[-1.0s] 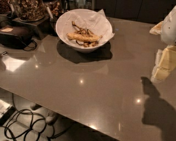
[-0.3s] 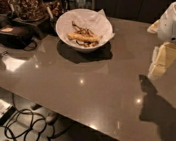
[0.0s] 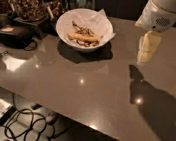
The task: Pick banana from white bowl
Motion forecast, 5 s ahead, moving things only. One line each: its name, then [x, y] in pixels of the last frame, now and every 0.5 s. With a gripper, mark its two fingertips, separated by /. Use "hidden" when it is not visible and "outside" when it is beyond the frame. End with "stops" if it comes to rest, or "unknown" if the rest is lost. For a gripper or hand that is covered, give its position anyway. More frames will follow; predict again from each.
robot gripper: [141, 64]/[136, 25] [138, 61]/[134, 23] [128, 56]/[126, 18] [114, 46]/[112, 13] [105, 41]/[103, 10] [97, 40]/[97, 10] [89, 37]/[90, 9] [87, 36]/[88, 11] [86, 35]/[87, 12] [85, 34]/[86, 18] [83, 39]/[84, 25]

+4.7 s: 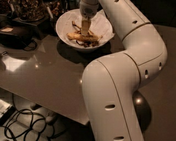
spotted yellow banana: [84, 37] [84, 37] [84, 37] [84, 37] [85, 36] [85, 35] [86, 34] [85, 35] [86, 37] [88, 40] [92, 47]
robot gripper: [84, 34]/[85, 20] [82, 41]/[84, 27] [82, 44]/[84, 34] [82, 44]/[83, 35] [83, 42]/[84, 34] [83, 40]/[85, 33] [84, 40]/[86, 33] [84, 41]/[85, 33] [84, 43]/[86, 35] [86, 46]/[87, 38] [88, 53]/[90, 44]

